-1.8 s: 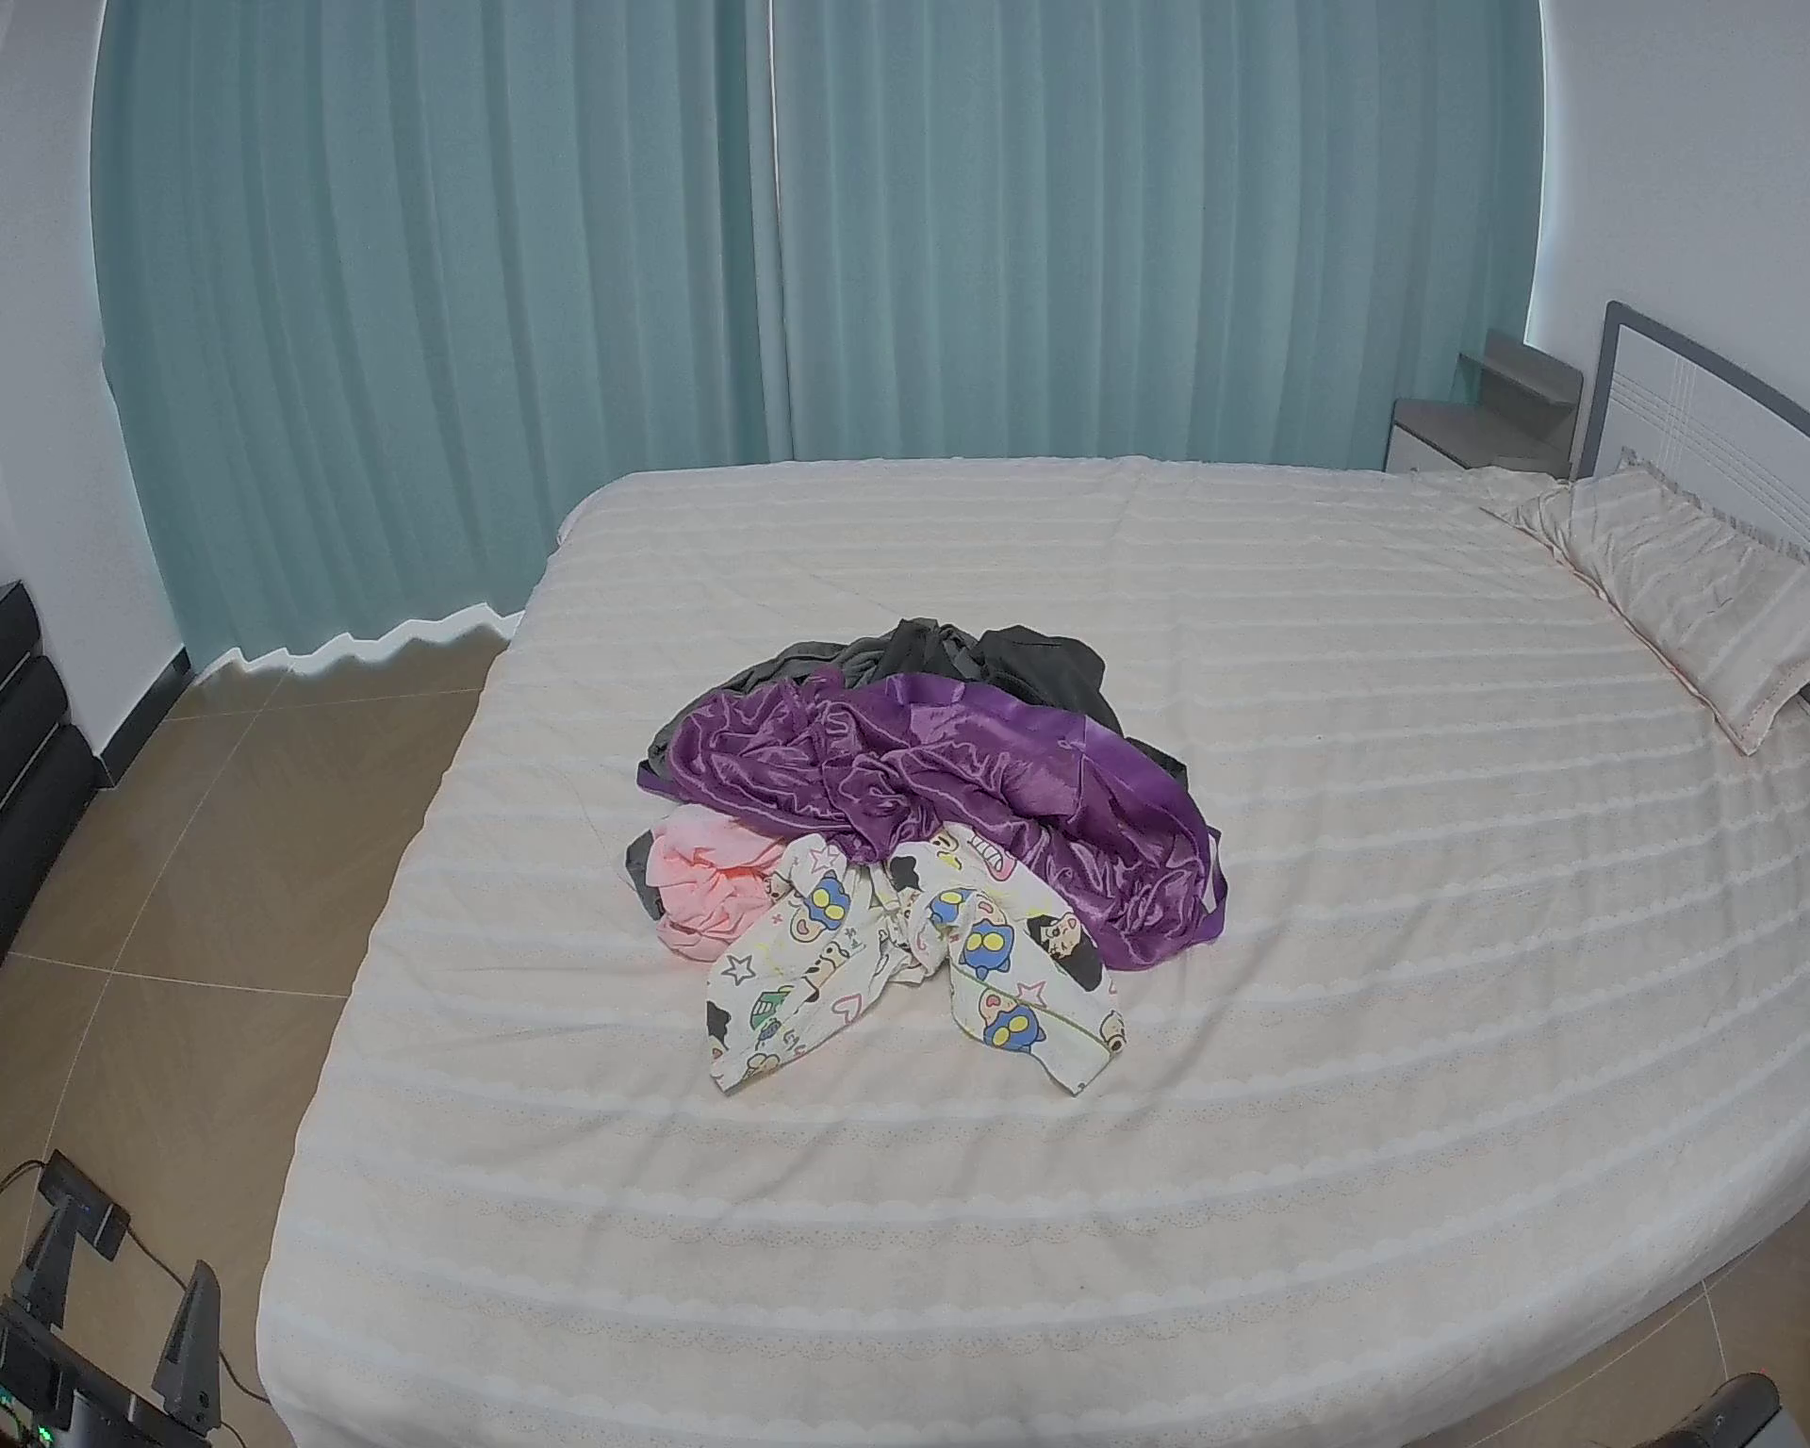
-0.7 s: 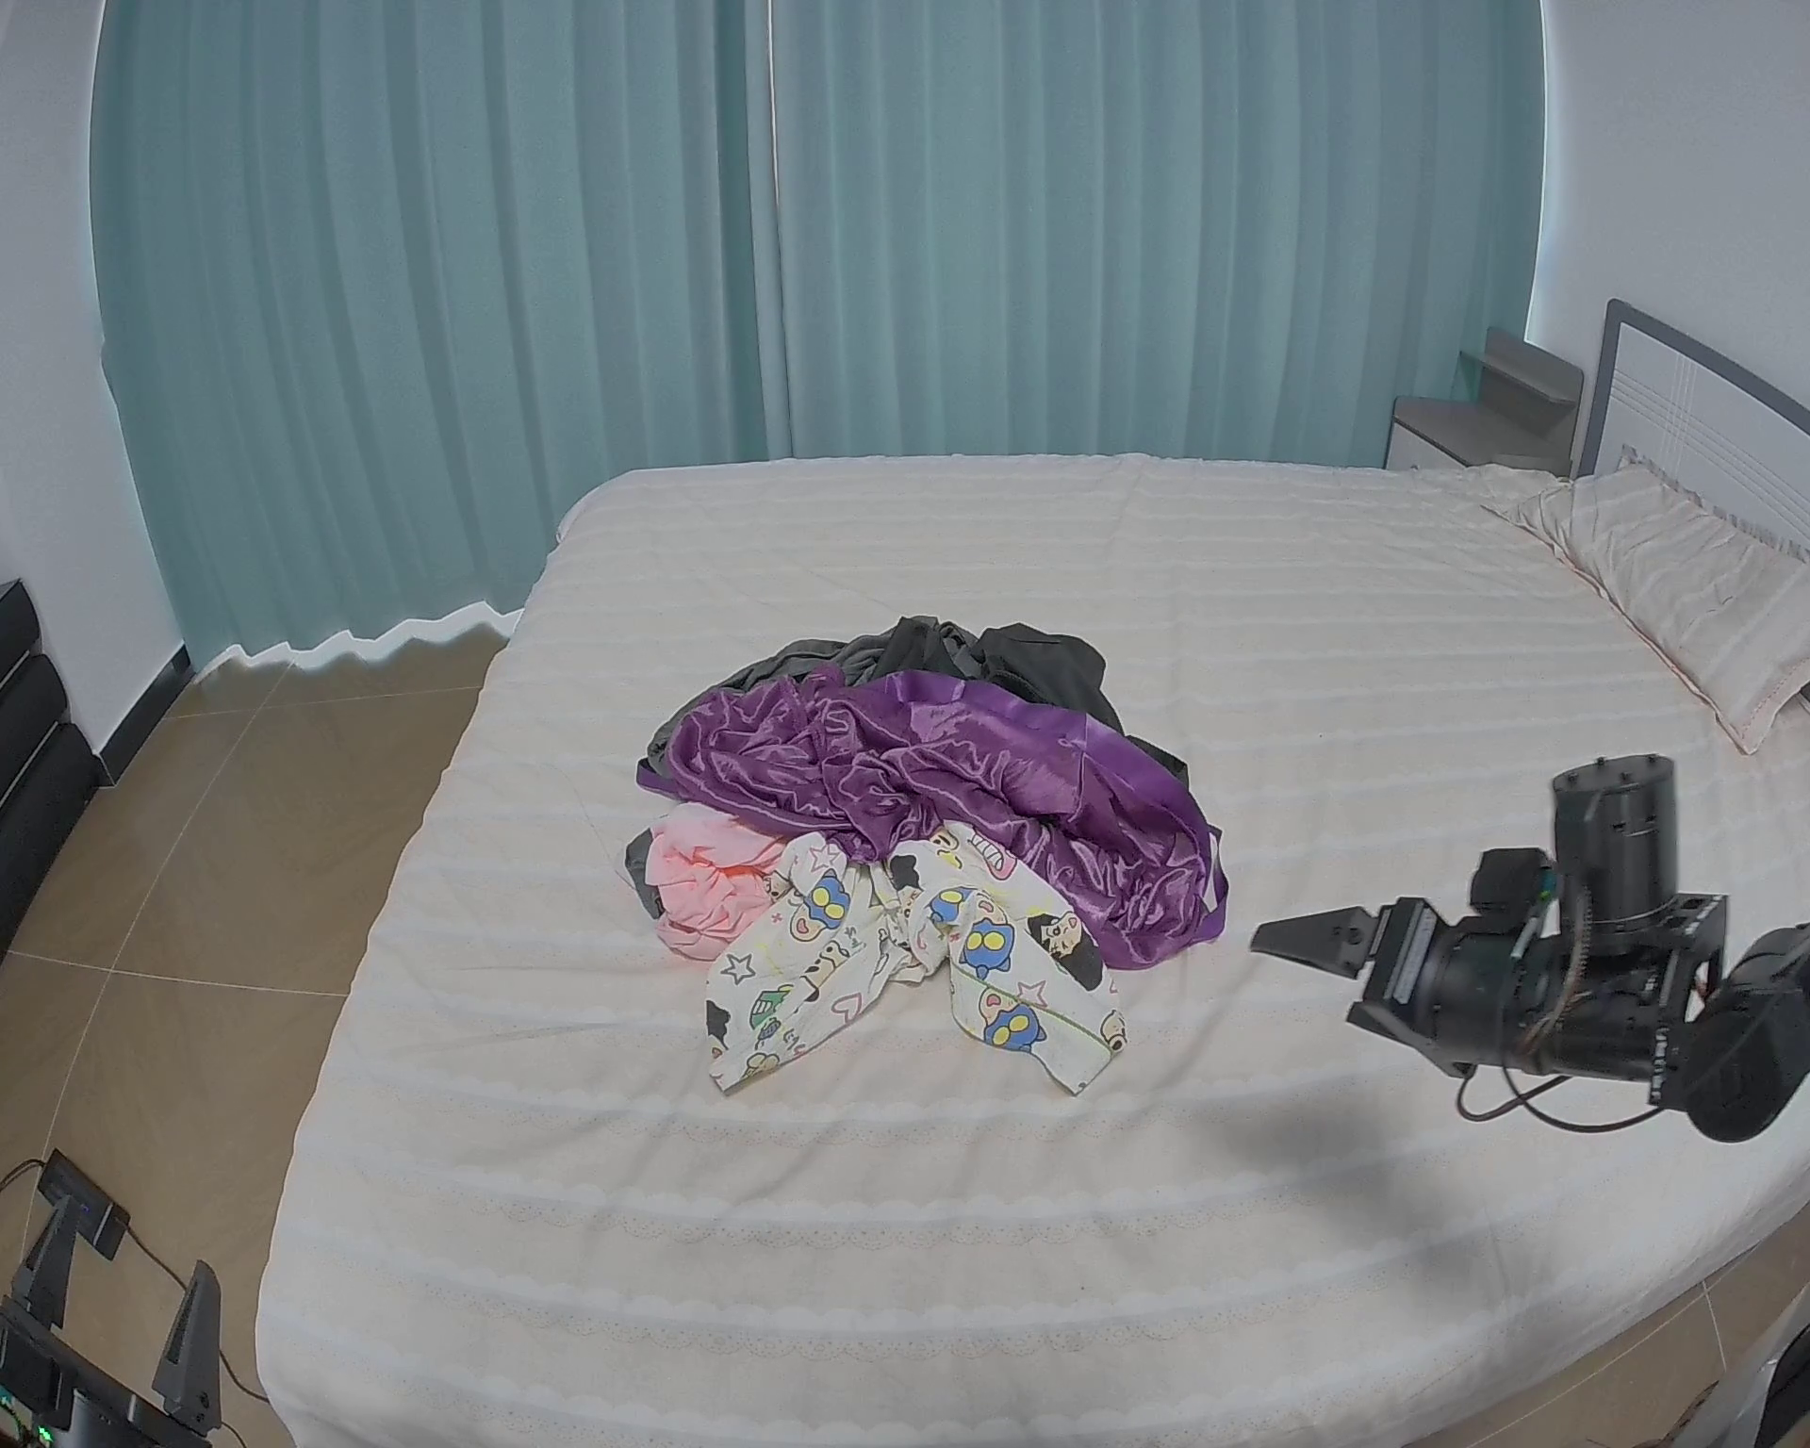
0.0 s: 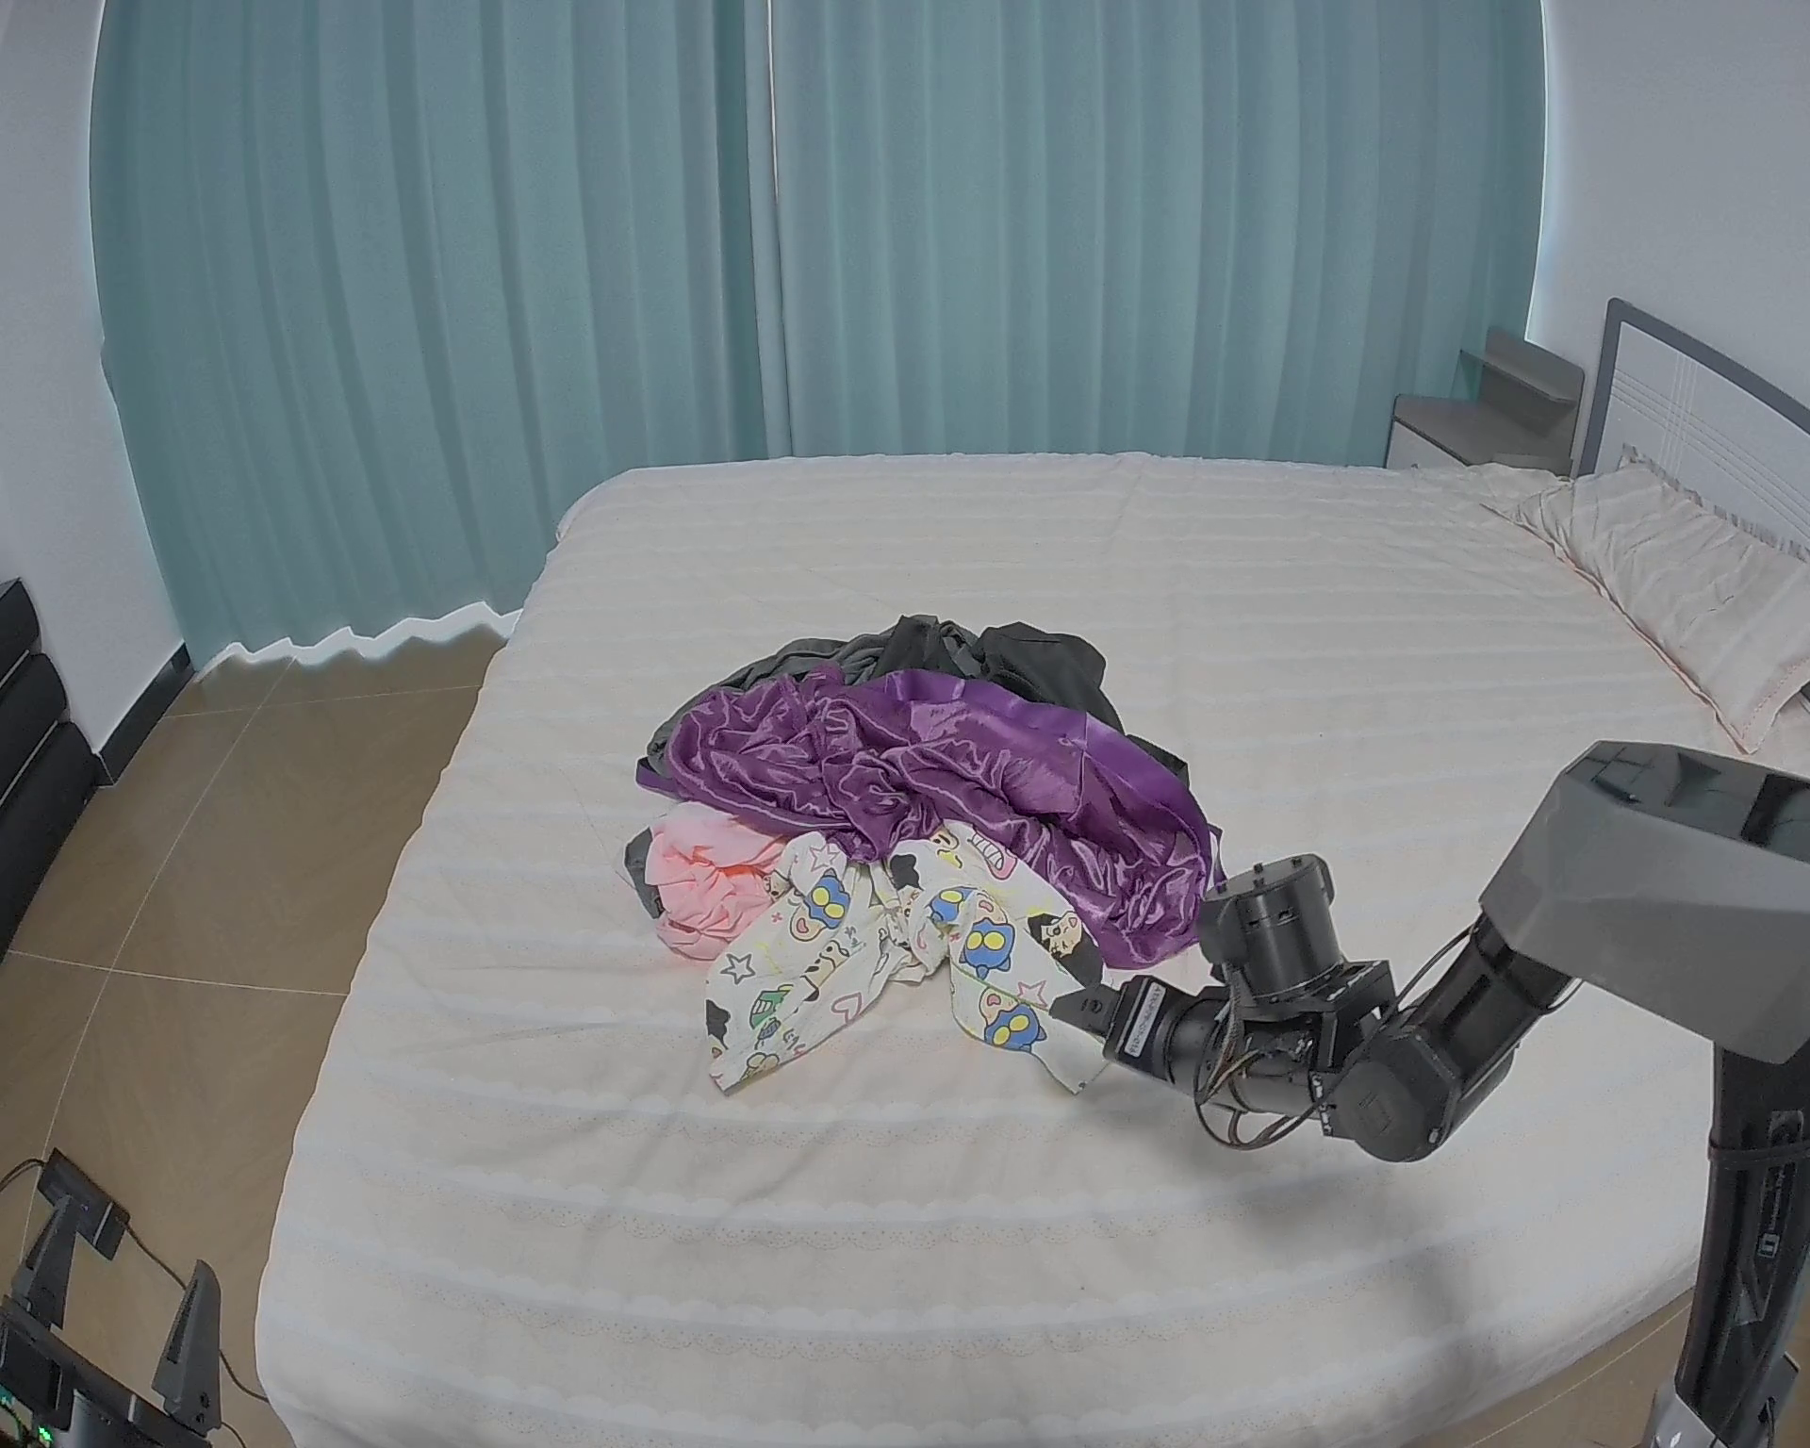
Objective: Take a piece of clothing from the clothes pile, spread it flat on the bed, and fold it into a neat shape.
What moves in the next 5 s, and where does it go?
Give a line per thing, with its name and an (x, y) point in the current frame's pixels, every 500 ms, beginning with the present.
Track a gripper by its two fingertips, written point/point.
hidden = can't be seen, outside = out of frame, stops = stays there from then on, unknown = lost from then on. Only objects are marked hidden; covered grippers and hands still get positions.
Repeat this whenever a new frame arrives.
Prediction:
white cartoon-print shirt: (911, 919) (911, 919) (911, 919) (934, 951) (967, 991) (1029, 1062) (1066, 1109) (1073, 1105) (1080, 1101) (1088, 1095) (1097, 1082)
purple satin garment: (956, 795) (956, 795) (956, 795) (956, 803) (958, 812) (965, 824) stops
robot's left gripper: (76, 1203)/(203, 1265) (76, 1203)/(203, 1265) (77, 1203)/(203, 1265) (76, 1203)/(202, 1265) (76, 1203)/(203, 1265) (82, 1202)/(211, 1272) (161, 1148)/(288, 1319) (422, 1153)/(533, 1297) (651, 1157)/(763, 1269) (742, 1092)/(860, 1181) (771, 1077)/(889, 1155)
robot's right gripper: (1063, 1006)/(1173, 1058) (1000, 986)/(1109, 1035) (1005, 1002)/(1034, 1014) (1065, 1039)/(1071, 1042) (1182, 1160)/(1188, 1162) (1329, 1247)/(1333, 1246) (1420, 1291)/(1421, 1289) (1442, 1237)/(1443, 1236) (1449, 1169)/(1449, 1169) (1466, 1100)/(1467, 1102) (1477, 1049)/(1477, 1052)

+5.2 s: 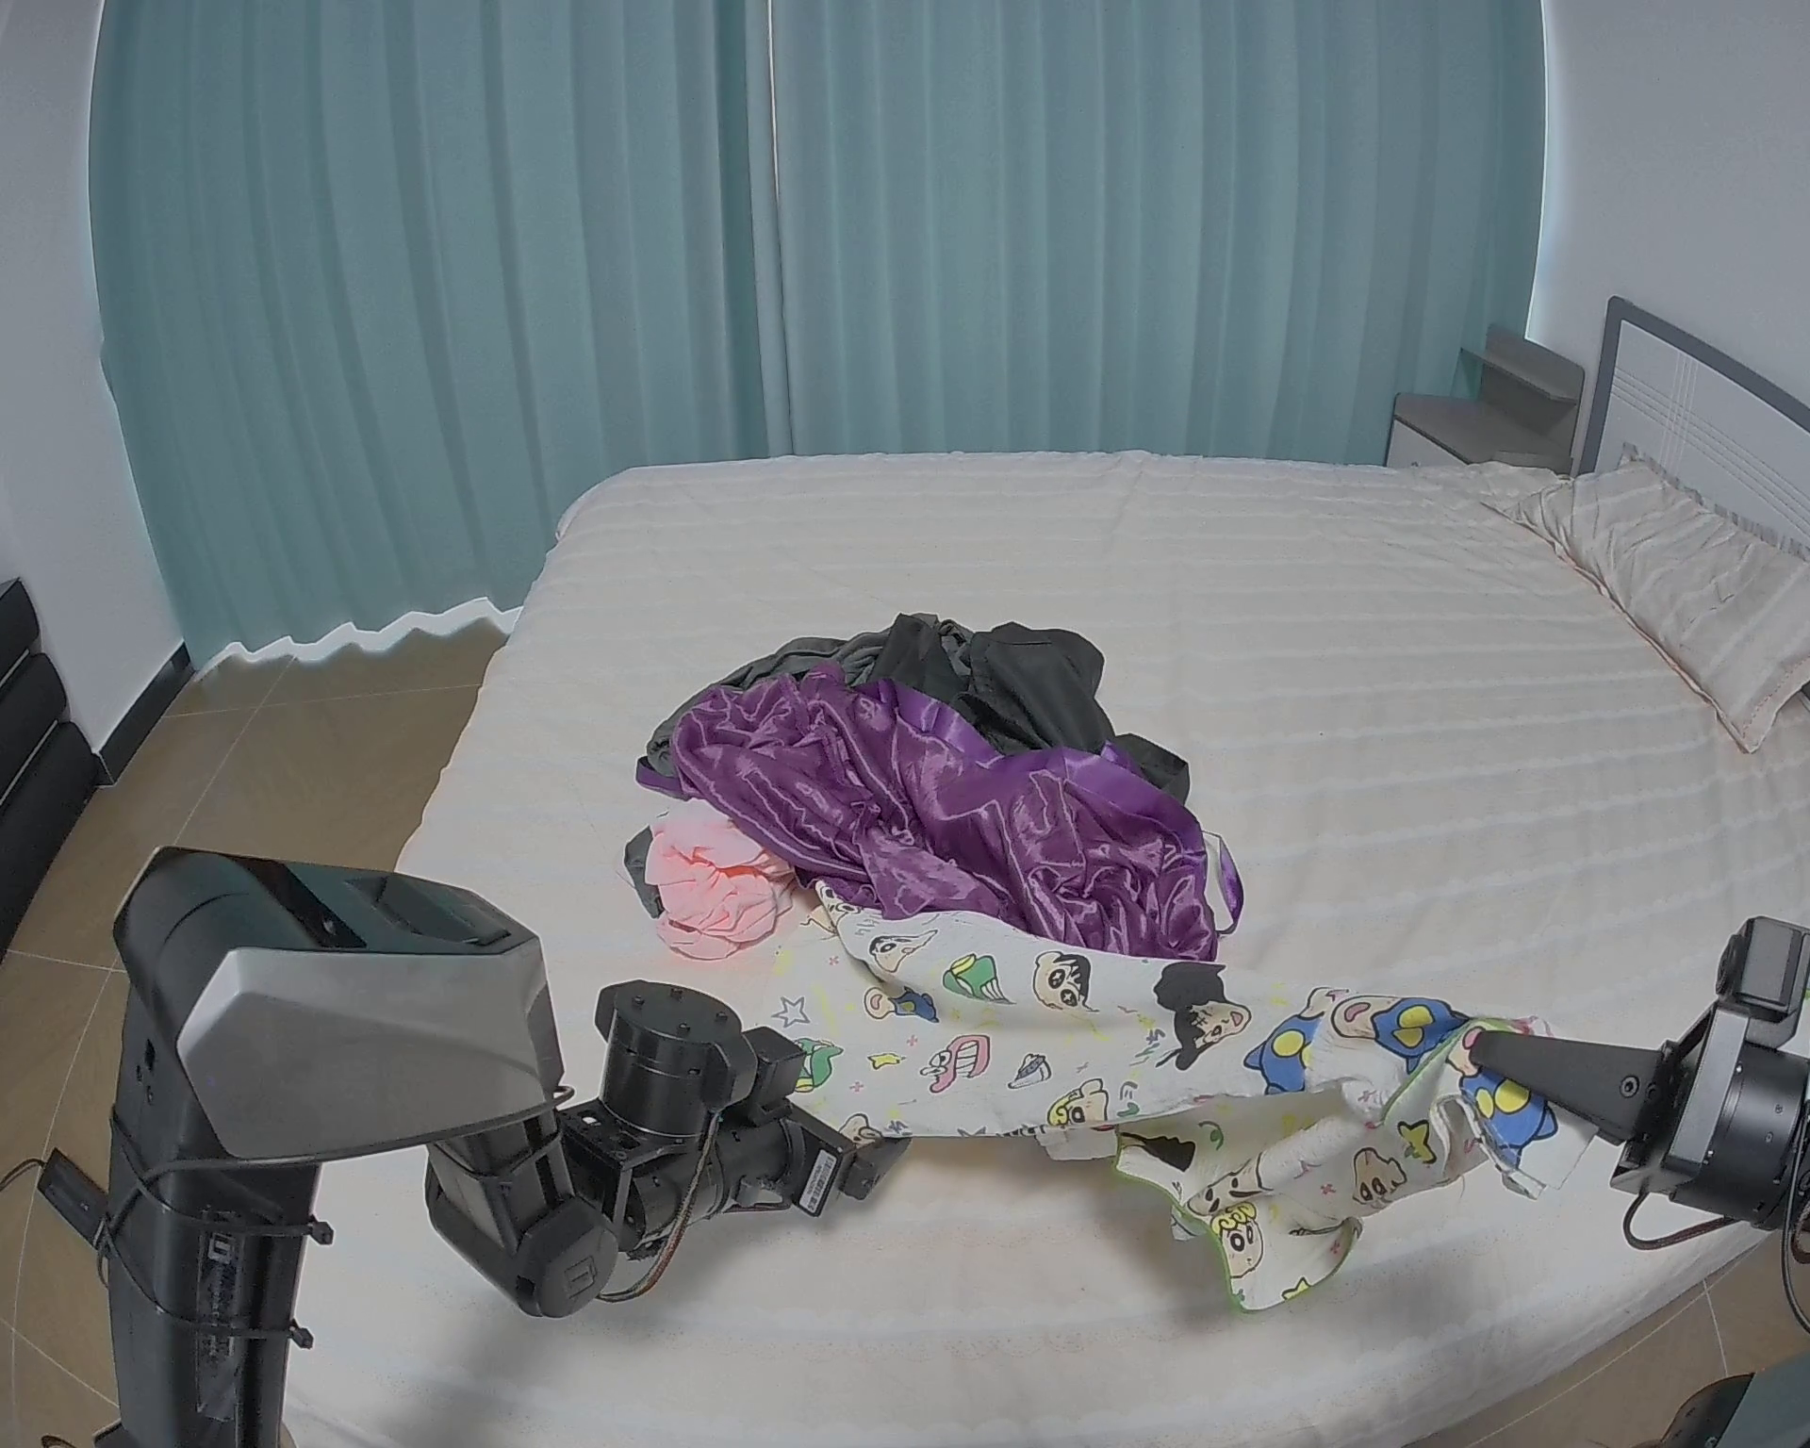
white cartoon-print shirt: (1100, 1077) (1104, 1073) (1109, 1083) (1097, 1038) (1077, 967) (1062, 1003) (1047, 1039) (1032, 1054) (1021, 1048) stops
purple satin garment: (970, 829) (970, 829) (970, 829) (964, 826) (950, 820) (949, 820) (948, 820) (946, 816) (927, 807) (895, 800) (879, 790)
robot's left gripper: (779, 1058)/(898, 1129) (794, 1057)/(890, 1105) (779, 1069)/(784, 1070) (734, 959)/(740, 958) (666, 814)/(672, 812) (695, 873)/(701, 871) (715, 886)/(721, 884) (717, 879)/(723, 876) (725, 876)/(730, 873) stops
robot's right gripper: (1481, 1046)/(1481, 1049) (1485, 1033)/(1485, 1037) (1477, 1035)/(1478, 1039) (1434, 867)/(1436, 872) (1498, 679)/(1498, 687) (1377, 857)/(1378, 862) (1335, 932)/(1337, 937) (1322, 865)/(1324, 870) (1305, 891)/(1307, 896) stops

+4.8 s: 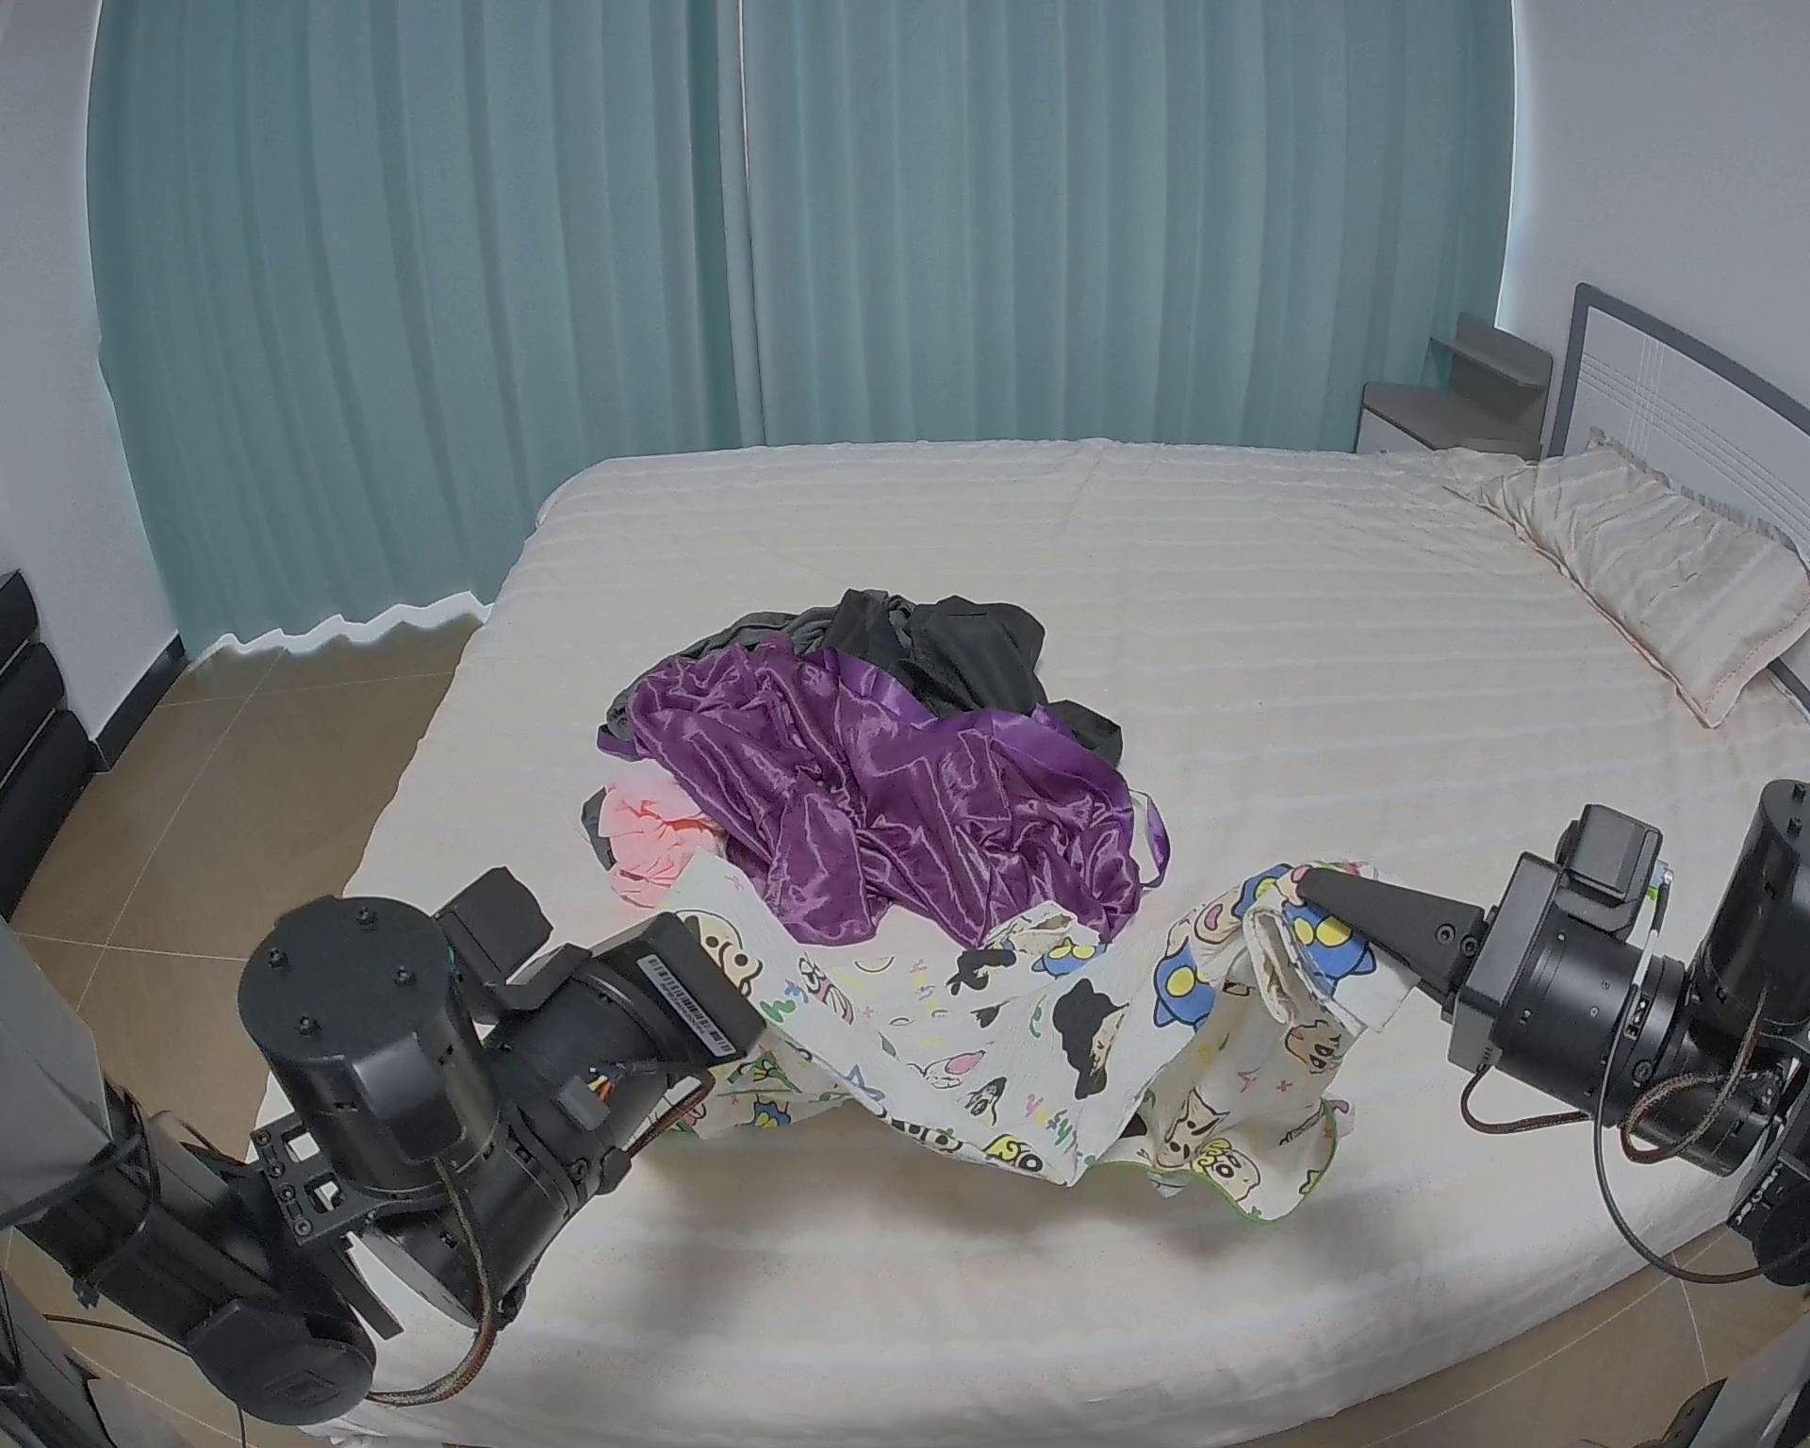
white cartoon-print shirt: (1013, 1044) (1010, 1032) (1007, 1021) (1005, 1019) (998, 1024) (993, 1038) (984, 1050) (977, 1059) (972, 1064) (968, 1068) (954, 1054)
purple satin garment: (888, 795) (865, 782) (843, 769) (744, 777) (645, 778) (553, 785) (467, 784) (382, 783) (317, 785) (258, 786) (252, 775)

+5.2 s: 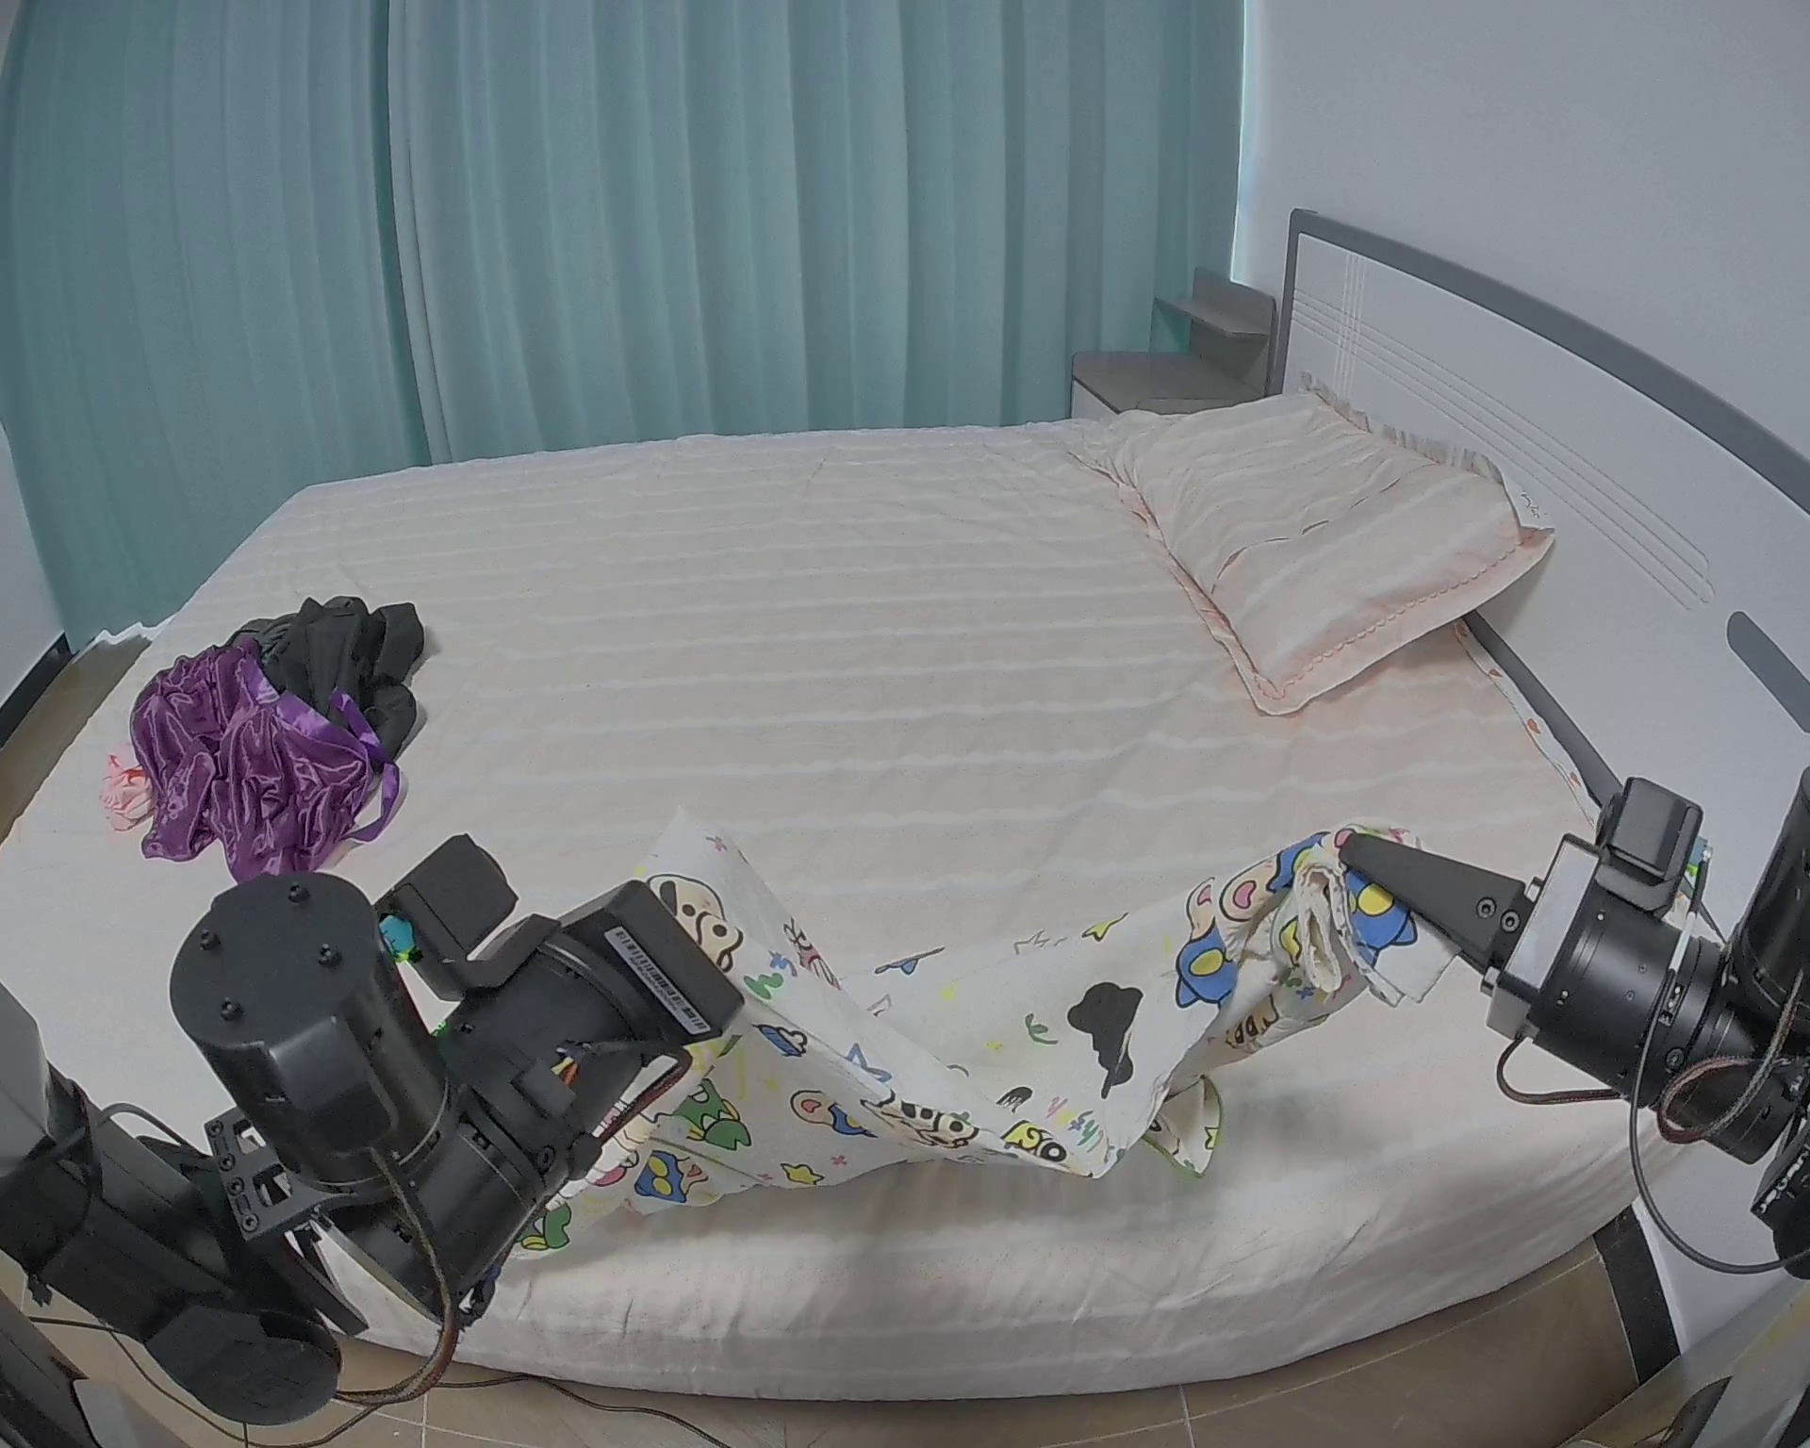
white cartoon-print shirt: (947, 1046) (1018, 1024) (1038, 1032) (1021, 1049) (998, 1001) (1001, 963) (1022, 1004) (1013, 1062) (1001, 1110) (988, 1137) (979, 1155)
purple satin garment: (254, 769) (286, 727) (286, 727) (286, 727) (284, 730) (266, 750) (219, 792) (199, 822) (182, 842) stops
robot's left gripper: (714, 847)/(719, 844) (615, 787)/(622, 785) (422, 816)/(428, 815) (329, 753)/(334, 751) (428, 751)/(434, 748) (520, 666)/(526, 663) (599, 699)/(604, 697) (651, 793)/(655, 791) (669, 838)/(673, 836) (673, 867)/(677, 865) (676, 888)/(704, 874)
robot's right gripper: (1353, 847)/(1355, 851) (1471, 759)/(1469, 763) (1638, 668)/(1631, 674) (1679, 632)/(1672, 637) (1529, 553)/(1527, 559) (1448, 502)/(1448, 508) (1396, 522)/(1398, 528) (1324, 627)/(1327, 632) (1298, 667)/(1301, 672) (1281, 706)/(1284, 710) (1242, 743)/(1258, 763)

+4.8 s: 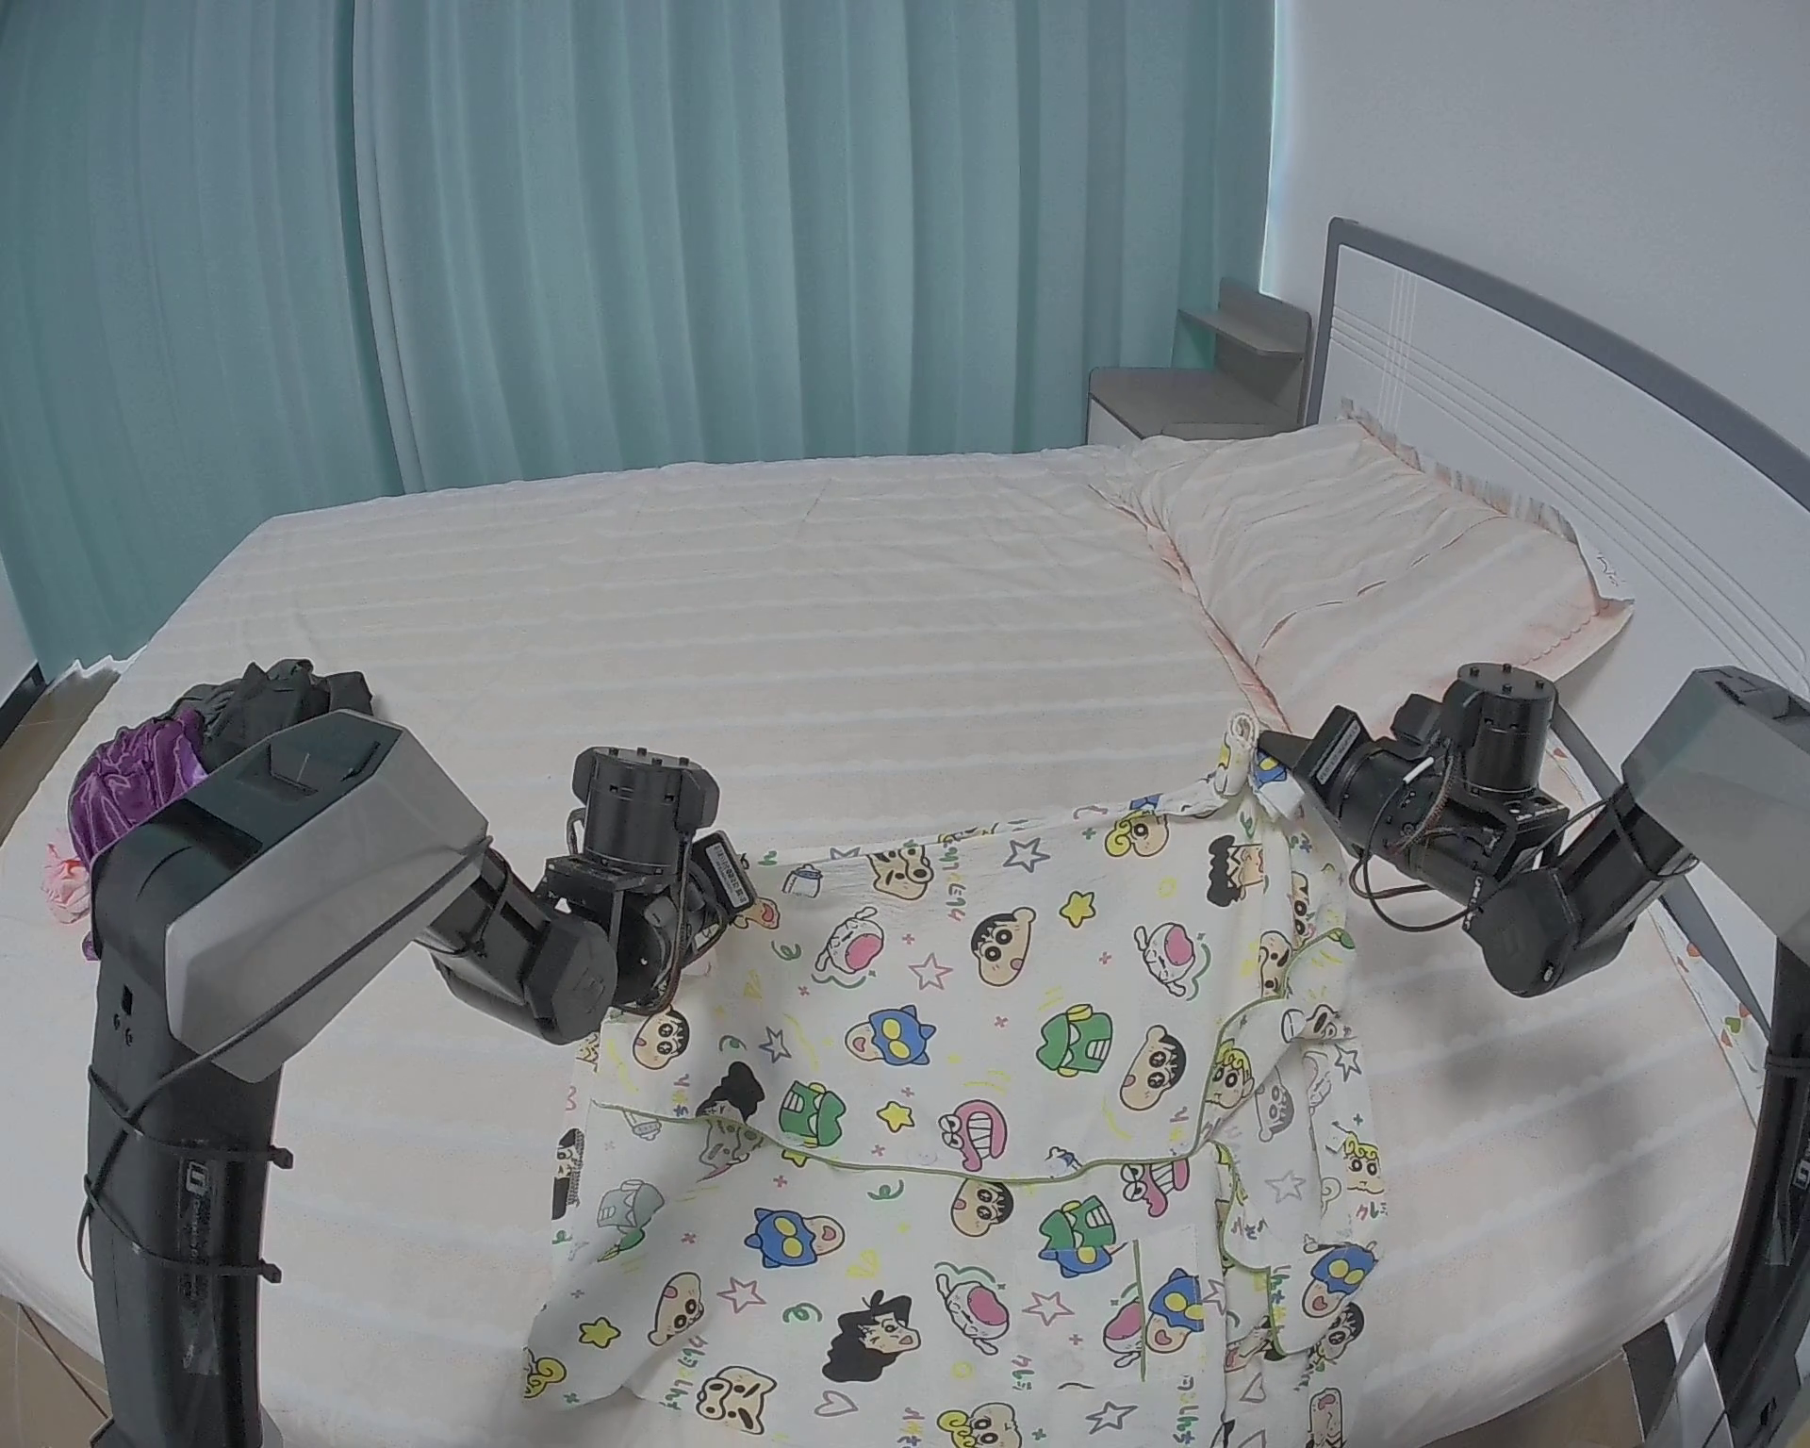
robot's left gripper: (685, 877)/(690, 875) (623, 909)/(726, 850) (568, 887)/(662, 817) (536, 918)/(623, 809) (550, 1004)/(625, 865) (584, 1026)/(651, 886) stops
robot's right gripper: (1264, 743)/(1267, 747) (1220, 709)/(1277, 792) (1272, 748)/(1328, 833) (1350, 943)/(1413, 1022) (1346, 1029)/(1411, 1077) (1318, 1067)/(1381, 1109) (1314, 1081)/(1359, 1112) (1368, 1083)/(1370, 1085) (1447, 1055)/(1450, 1057) (1470, 1045)/(1472, 1047) (1456, 1003)/(1492, 1045)

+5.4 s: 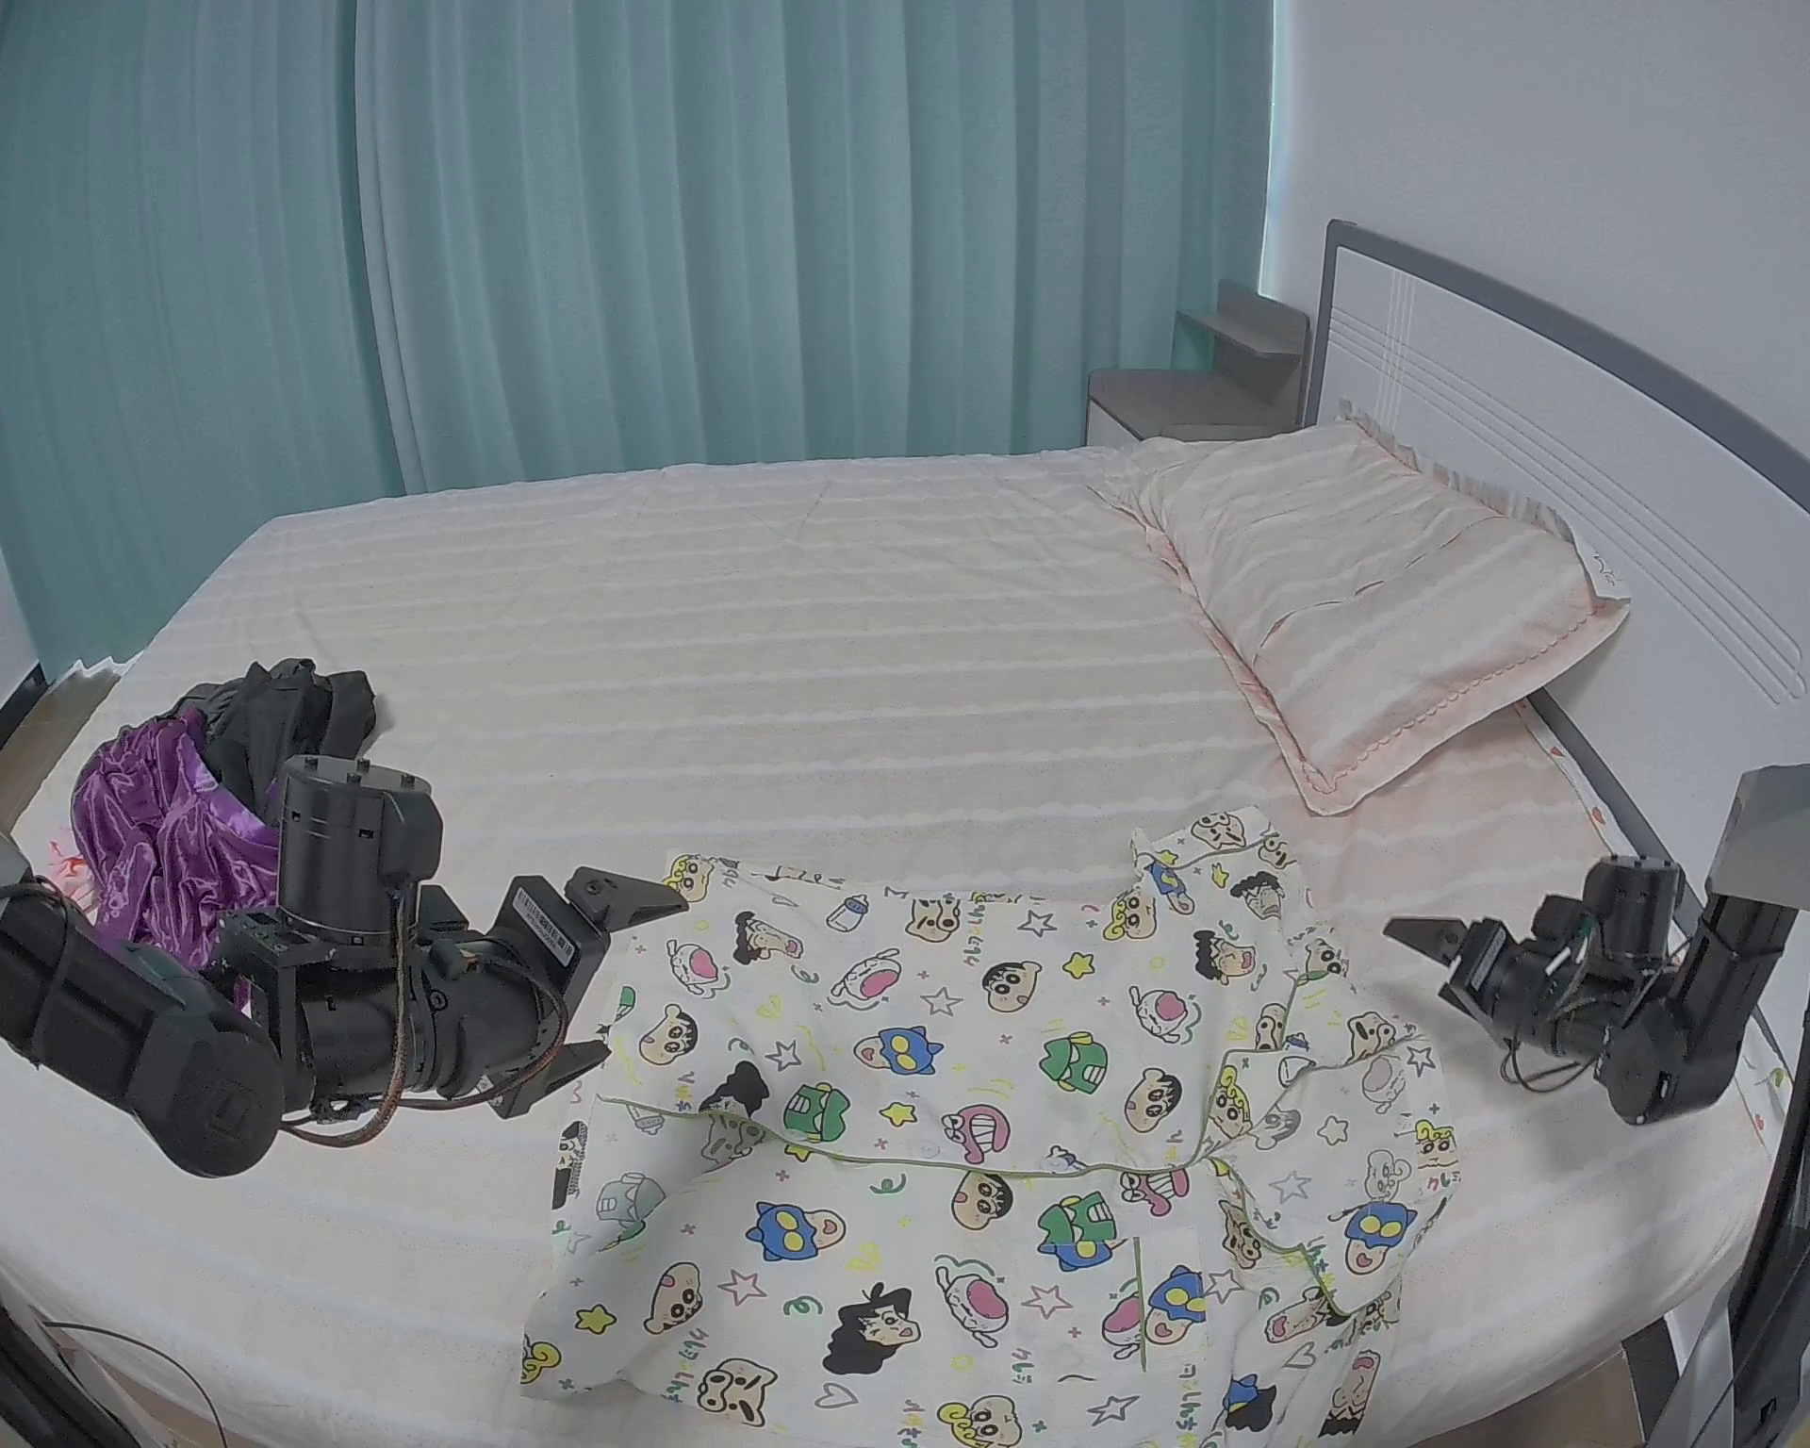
white cartoon-print shirt: (995, 1162) (995, 1162) (995, 1162) (995, 1162) (995, 1162) (1001, 1159) (1004, 1157) (1004, 1157) (998, 1111) (1001, 1088) (1013, 1086)
purple satin garment: (175, 846) (175, 846) (175, 846) (175, 846) (175, 846) (175, 846) (175, 846) (175, 846) (200, 828) (216, 817) (221, 817)
robot's left gripper: (605, 1043)/(678, 906) (613, 1047)/(688, 909) (619, 1053)/(695, 915) (622, 1055)/(699, 918) (623, 1054)/(700, 917) (623, 1054)/(700, 917) (623, 1054)/(700, 917) (619, 1055)/(697, 918) (607, 1105)/(686, 971) (607, 1119)/(680, 978) (595, 1147)/(670, 1010)
robot's right gripper: (1392, 926)/(1444, 988) (1292, 810)/(1351, 873) (1247, 851)/(1312, 908) (1260, 867)/(1326, 921) (1261, 884)/(1301, 916) (1307, 880)/(1309, 883) (1310, 861)/(1335, 883) (1349, 850)/(1416, 915) (1440, 941)/(1489, 1039) (1416, 1003)/(1463, 1102) (1406, 1018)/(1455, 1115)

